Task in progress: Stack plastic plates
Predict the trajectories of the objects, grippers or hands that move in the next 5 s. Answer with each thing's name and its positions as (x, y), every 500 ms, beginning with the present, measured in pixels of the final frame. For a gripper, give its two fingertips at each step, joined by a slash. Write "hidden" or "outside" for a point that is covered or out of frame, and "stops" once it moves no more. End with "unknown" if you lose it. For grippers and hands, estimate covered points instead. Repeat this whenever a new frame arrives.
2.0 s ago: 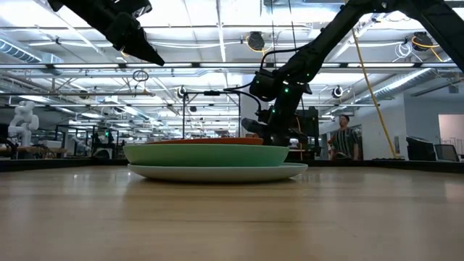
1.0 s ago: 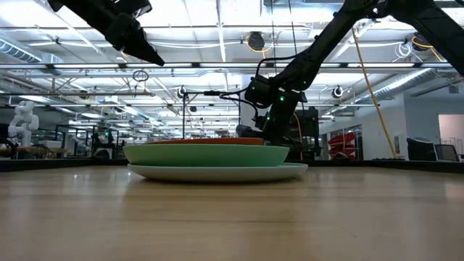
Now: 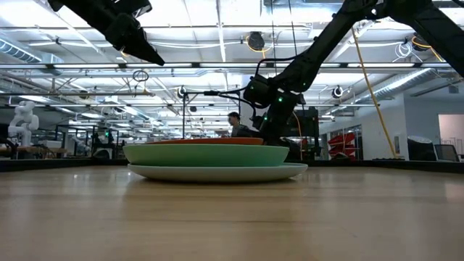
robot's left gripper: (164, 64)/(164, 64) (164, 64)/(164, 64) (164, 64)/(164, 64) (163, 65)/(162, 66) (163, 66)/(162, 66) (163, 66)/(162, 66) (163, 65)/(163, 65) (160, 52)/(158, 49) (140, 42)/(137, 40) (130, 39)/(127, 37) (107, 33)/(105, 31)
robot's right gripper: (257, 166)/(258, 166) (255, 164)/(255, 165) (255, 164)/(255, 164) (251, 139)/(251, 139) (233, 113)/(233, 113) (225, 115)/(225, 115) (233, 121)/(239, 124) (235, 115)/(235, 114) (250, 112)/(248, 111) (289, 86)/(288, 86) (315, 85)/(314, 86)

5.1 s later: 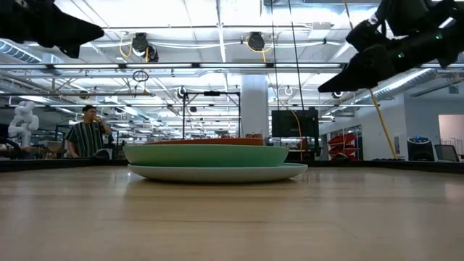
robot's left gripper: (105, 34)/(102, 31) (109, 56)/(107, 54) (113, 70)/(110, 67) stops
robot's right gripper: (320, 87)/(318, 88) (337, 87)/(336, 88) (346, 96)/(344, 97) (348, 103)/(346, 105) stops

